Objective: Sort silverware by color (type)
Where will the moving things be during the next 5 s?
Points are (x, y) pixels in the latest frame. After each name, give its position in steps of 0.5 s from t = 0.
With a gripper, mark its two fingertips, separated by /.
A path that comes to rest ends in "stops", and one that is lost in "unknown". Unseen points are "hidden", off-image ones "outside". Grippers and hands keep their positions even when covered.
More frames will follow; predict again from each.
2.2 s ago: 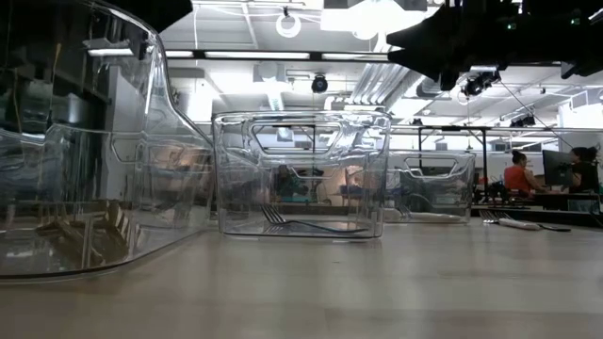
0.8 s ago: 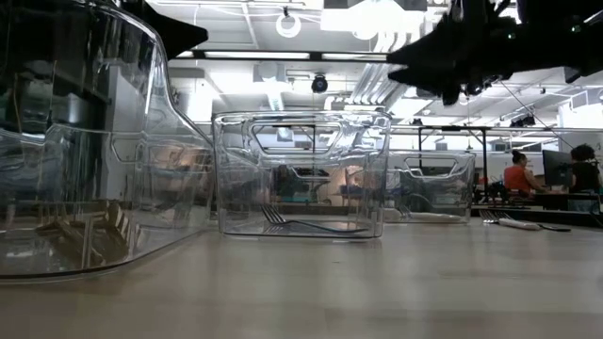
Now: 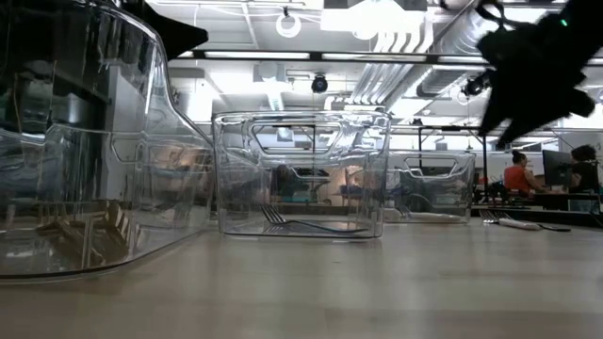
white-handled fork: (511, 222) (510, 222) (509, 222) (508, 222) (505, 222) (504, 222) (514, 223) (514, 223) (514, 223) (516, 224) (526, 224)
silver fork: (532, 223) (532, 223) (532, 223) (533, 223) (535, 223) (541, 223) stops
robot's right gripper: (478, 136)/(495, 145) (517, 207)/(544, 214) (503, 212)/(529, 217) (503, 223)/(529, 227) (515, 225)/(520, 226) (516, 225)/(520, 226) (528, 205)/(529, 205) (516, 192)/(518, 192) (515, 211)/(536, 214) (513, 233)/(539, 233) (544, 232)/(549, 231)

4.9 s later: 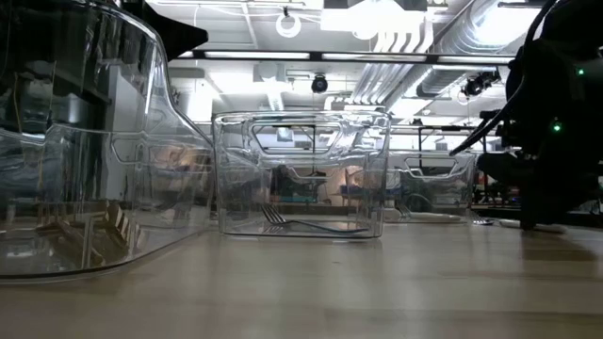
white-handled fork: (523, 224) (539, 225) (555, 227) (568, 228) (568, 228) (568, 228) (568, 228) (568, 228) (569, 228) (568, 228) (568, 217)
silver fork: (545, 223) (549, 223) (554, 223) stops
robot's right gripper: (537, 233)/(544, 233) (561, 223)/(561, 223) (596, 229)/(597, 229) (565, 169)/(565, 169) (571, 197)/(582, 197) (566, 211)/(588, 213) (555, 218)/(578, 219) (551, 221)/(574, 221) (560, 235)/(582, 234) (567, 236)/(570, 236) (577, 225)/(578, 225)

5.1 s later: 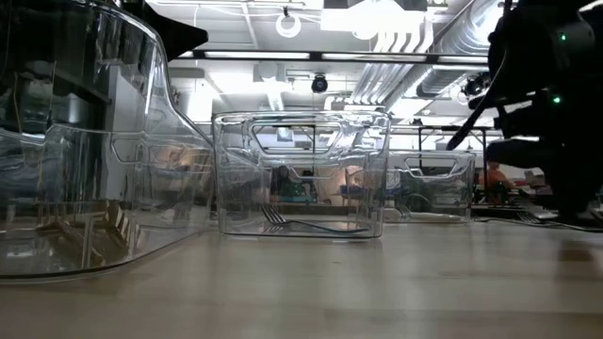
white-handled fork: (568, 215) (534, 155) (433, 74) (380, 36) (380, 44) (385, 83) (400, 140) (415, 197) (415, 202) (415, 216) (415, 216)
robot's left gripper: (208, 36)/(208, 36) (208, 38)/(208, 38) (204, 16)/(204, 16) (207, 2)/(207, 2) (211, 11)/(211, 11) (212, 11)/(212, 11) (212, 12)/(212, 12) (212, 14)/(212, 14) stops
robot's right gripper: (570, 215)/(571, 215) (516, 164)/(516, 164) (394, 50)/(394, 50) outside outside (374, 57)/(374, 57) (392, 138)/(392, 138) (396, 191)/(397, 191) (394, 193)/(398, 193) (379, 151)/(390, 151) (376, 59)/(379, 73)

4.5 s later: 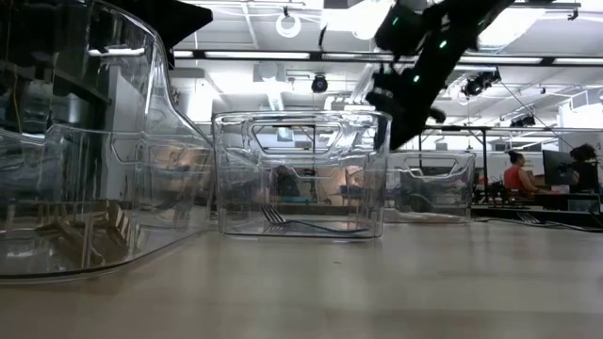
robot's left gripper: (212, 16)/(212, 16) (212, 18)/(212, 18) (212, 22)/(212, 22) (213, 26)/(213, 26) (213, 27)/(213, 27) (213, 30)/(213, 30) (213, 31)/(213, 31) (213, 31)/(213, 31) (213, 31)/(213, 31) (213, 32)/(213, 32) (213, 36)/(213, 36)
robot's right gripper: (379, 151)/(390, 151) (376, 59)/(379, 73) (382, 28)/(381, 44) (382, 28)/(381, 44) outside/(438, 33) outside outside outside outside outside (499, 96)/(499, 97)

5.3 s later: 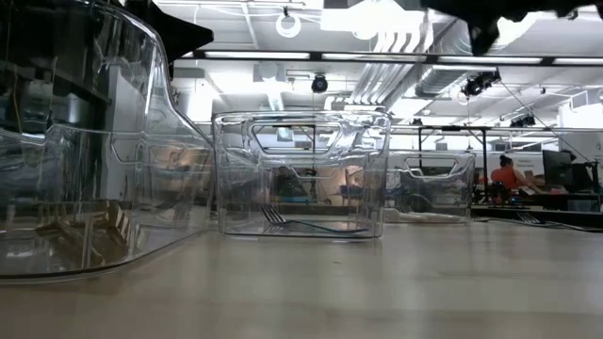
silver fork: (424, 26) (402, 37) (380, 47) (330, 84) (318, 163) (331, 211) (336, 219) stops
robot's left gripper: (213, 36)/(213, 36) (212, 12)/(212, 11) (212, 12)/(212, 12) (213, 17)/(213, 17) (213, 19)/(213, 19) (213, 19)/(213, 19) (213, 26)/(213, 26) (213, 30)/(213, 30) stops
robot's right gripper: (425, 2)/(425, 2) (391, 21)/(391, 21) (388, 22)/(388, 22) (326, 63)/(327, 64) (299, 149)/(300, 149) (298, 155)/(302, 157) (314, 142)/(321, 144) (414, 128)/(420, 130) (402, 28)/(399, 40) (384, 29)/(383, 38) (382, 43)/(387, 53)

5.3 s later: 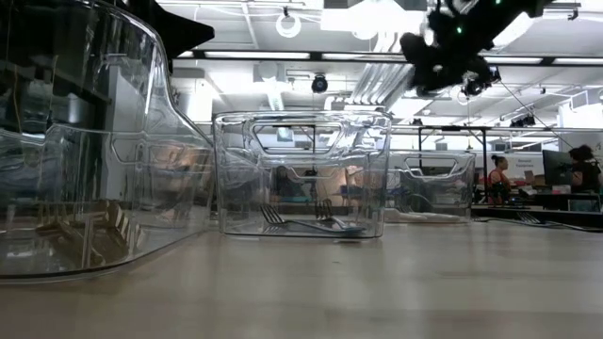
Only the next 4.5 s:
robot's right gripper: (407, 88)/(418, 91) (483, 165)/(497, 165) (498, 201)/(515, 203) (496, 208)/(512, 212) (497, 208)/(513, 211) (506, 223)/(525, 225) (512, 226)/(529, 227) (527, 230)/(530, 229) (505, 208)/(505, 208) (470, 151)/(470, 151)

